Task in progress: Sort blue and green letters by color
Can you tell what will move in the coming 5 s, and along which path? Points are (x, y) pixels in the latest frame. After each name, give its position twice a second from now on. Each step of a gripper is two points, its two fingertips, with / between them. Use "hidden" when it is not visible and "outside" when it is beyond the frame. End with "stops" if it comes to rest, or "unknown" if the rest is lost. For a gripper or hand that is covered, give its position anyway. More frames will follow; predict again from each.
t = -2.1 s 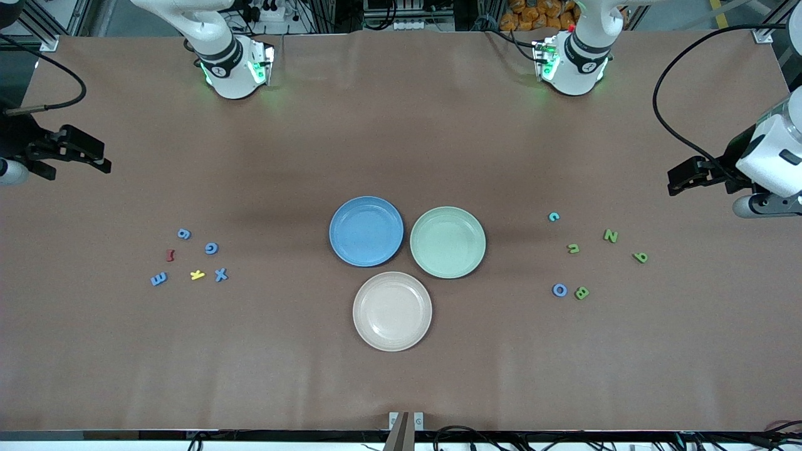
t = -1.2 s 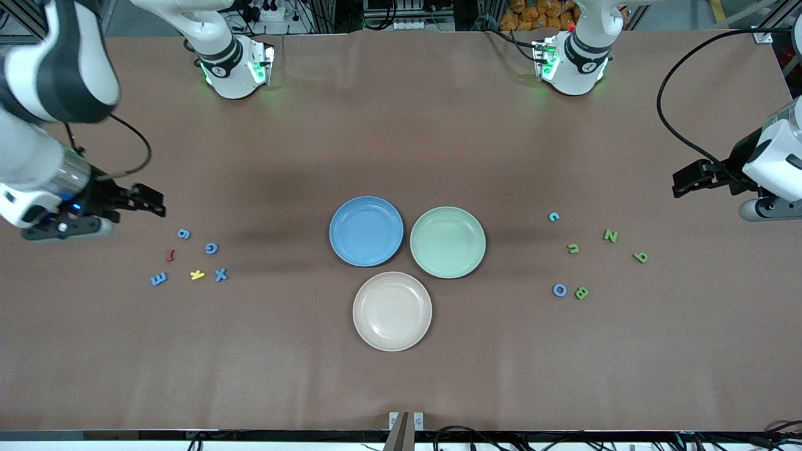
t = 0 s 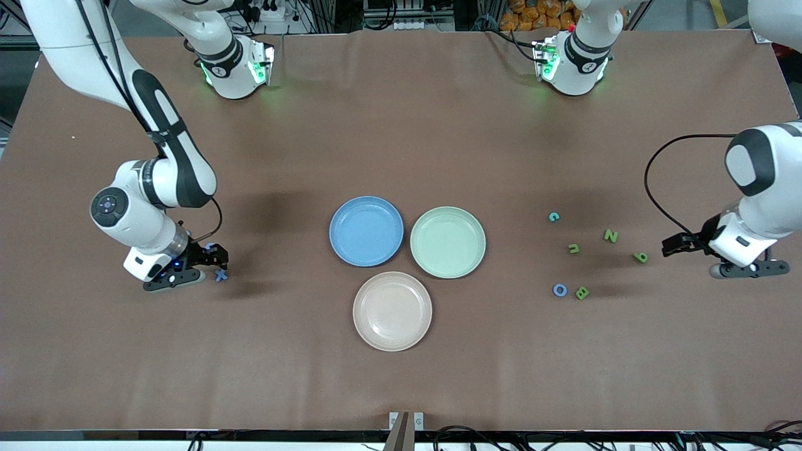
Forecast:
blue letter X: (221, 274) (221, 274) (221, 274) hidden hidden hidden (358, 225) stops
green letter N: (610, 236) (610, 236) (610, 236) (610, 236) (610, 236) (610, 236) (610, 242) (564, 244) hidden hidden hidden
robot's left gripper: (666, 254)/(704, 252) (634, 239)/(669, 245) (601, 231)/(634, 240) (594, 230)/(626, 240) (596, 230)/(623, 238) (603, 235)/(614, 239) (605, 243)/(617, 245) (563, 244)/(576, 245) (491, 247)/(503, 244) (459, 248)/(470, 244) (460, 262)/(488, 248)
robot's right gripper: (195, 273)/(223, 266) (204, 278)/(227, 272) (210, 281)/(224, 278) (232, 273)/(242, 272) (312, 241)/(322, 242) (347, 219)/(360, 221) (305, 227)/(337, 233) (212, 250)/(247, 252) (191, 252)/(223, 250) (192, 251)/(219, 249) (200, 253)/(221, 251)

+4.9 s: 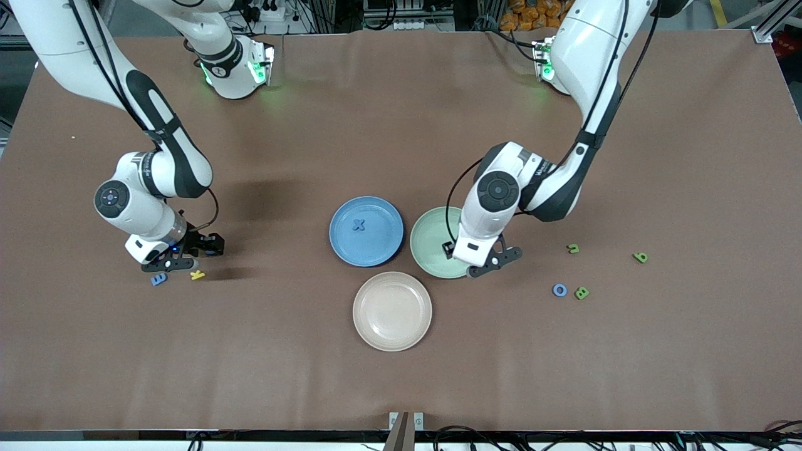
blue letter G: hidden hidden hidden hidden hidden (215, 246) hidden hidden hidden hidden (355, 234)
robot's left gripper: (454, 255)/(476, 245) (509, 273)/(540, 258) (578, 274)/(608, 259) (572, 266)/(602, 254) (559, 257)/(587, 248) (555, 252)/(584, 244) (559, 252)/(581, 246) (567, 251)/(576, 249) (569, 261)/(578, 258) (500, 254)/(508, 250) (460, 254)/(467, 248)
robot's right gripper: (197, 253)/(220, 251) (203, 255)/(219, 253) (240, 252)/(241, 252) (266, 246)/(268, 246) (211, 249)/(232, 248) (198, 247)/(218, 244) (206, 248)/(223, 246) (215, 246)/(227, 245) (300, 230)/(311, 232) (348, 222)/(359, 226) (316, 229)/(347, 239)

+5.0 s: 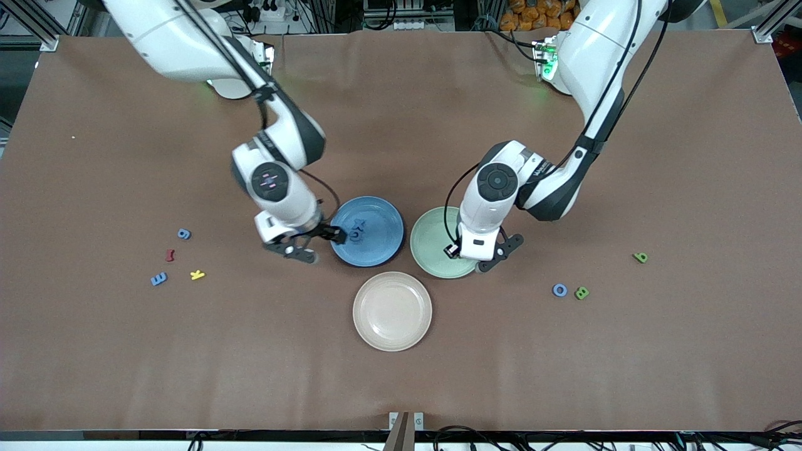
robot's left gripper: (458, 254)/(465, 248) (456, 263)/(473, 248) (508, 279)/(534, 259) (575, 293)/(598, 270) (582, 291)/(606, 269) (573, 296)/(596, 275) (570, 302)/(593, 282) (571, 306)/(591, 288) (573, 306)/(584, 297) stops
robot's right gripper: (307, 231)/(338, 241) (216, 241)/(249, 244) (172, 234)/(203, 235) (156, 234)/(182, 234) (161, 235)/(184, 235) (168, 234)/(190, 234) (174, 236)/(191, 236) (175, 236)/(187, 236) (219, 234)/(230, 237) (313, 222)/(323, 227) (341, 220)/(358, 231)

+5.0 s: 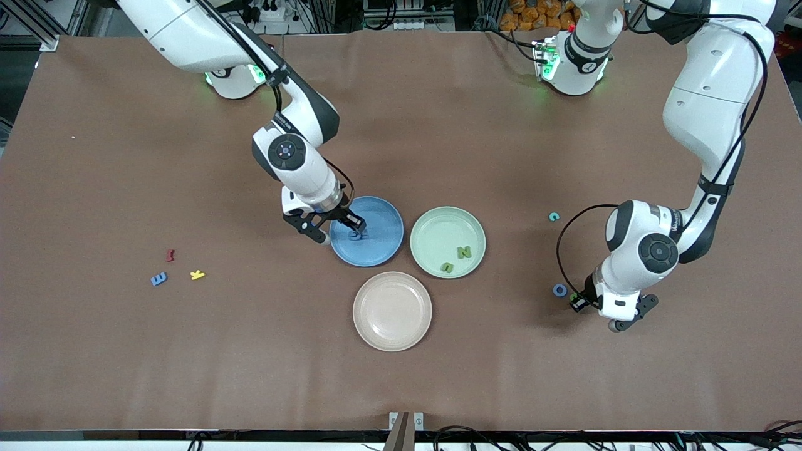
green letter B: (575, 297) (572, 297) (571, 297) (572, 298) hidden hidden hidden hidden hidden (446, 249) (446, 249)
robot's left gripper: (573, 306)/(583, 298) (570, 306)/(580, 298) (570, 306)/(580, 298) (571, 306)/(580, 300) (573, 307)/(582, 300) (584, 307)/(594, 301) (567, 296)/(576, 289) (492, 270)/(501, 262) (452, 248)/(460, 239) (474, 270)/(496, 246) (554, 292)/(580, 269)
robot's right gripper: (343, 221)/(359, 230) (267, 236)/(297, 248) (171, 252)/(206, 252) (138, 276)/(172, 265) (134, 284)/(165, 271) (146, 281)/(171, 269) (142, 284)/(164, 272) (147, 286)/(166, 277) (156, 282)/(168, 276) (212, 263)/(226, 260) (318, 231)/(332, 232)

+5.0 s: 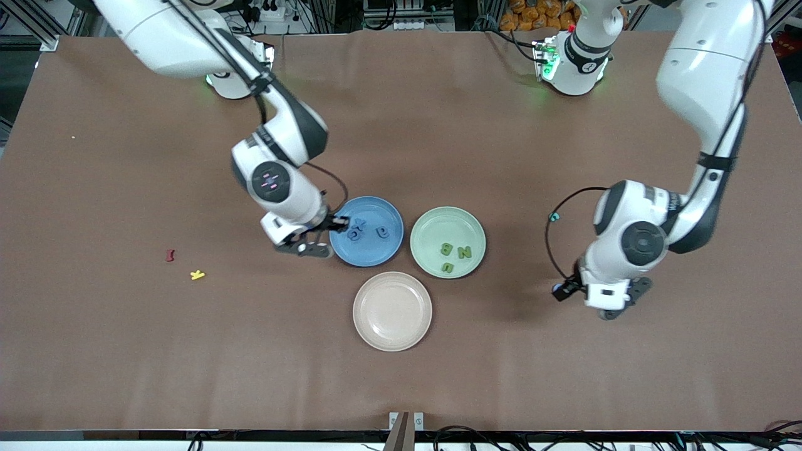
robot's left gripper: (561, 293)/(586, 270) (620, 295)/(642, 270) (634, 289)/(652, 262) (634, 283)/(650, 258) (632, 277)/(647, 252) (637, 272)/(652, 247) (636, 271)/(650, 246) (635, 269)/(649, 244) (635, 270)/(645, 249) (638, 267)/(642, 258) (643, 270)/(648, 261)
robot's right gripper: (324, 227)/(338, 229) (344, 217)/(366, 221) (299, 232)/(333, 238) (217, 212)/(260, 215) (140, 187)/(189, 184) (117, 179)/(167, 172) (120, 178)/(169, 171) (121, 175)/(169, 169) (114, 174)/(163, 166) (107, 173)/(156, 164) (108, 173)/(156, 164)

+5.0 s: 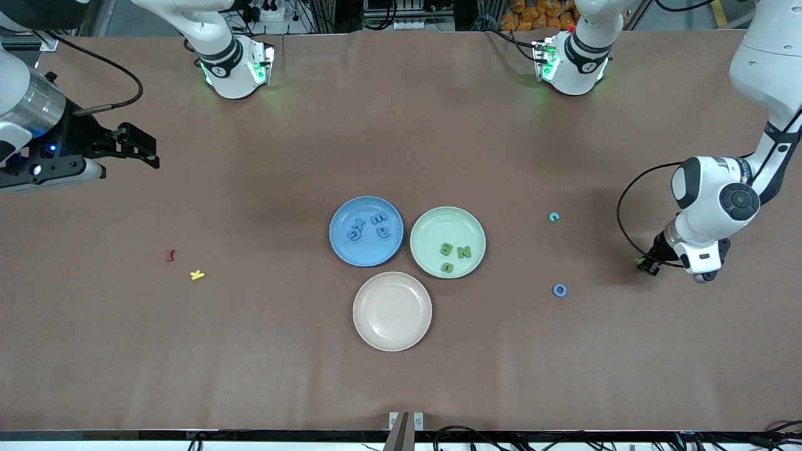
green letter P: (642, 262) (634, 267) (588, 267) (511, 257) (465, 244) (452, 232) stops
robot's left gripper: (641, 269)/(646, 260) (638, 276)/(643, 268) (592, 275)/(597, 266) (505, 263)/(509, 254) (459, 246)/(463, 237) (477, 264)/(490, 237) (571, 291)/(590, 263) (623, 290)/(654, 272) (643, 273)/(684, 264) (667, 215)/(716, 209) (686, 165)/(741, 162)

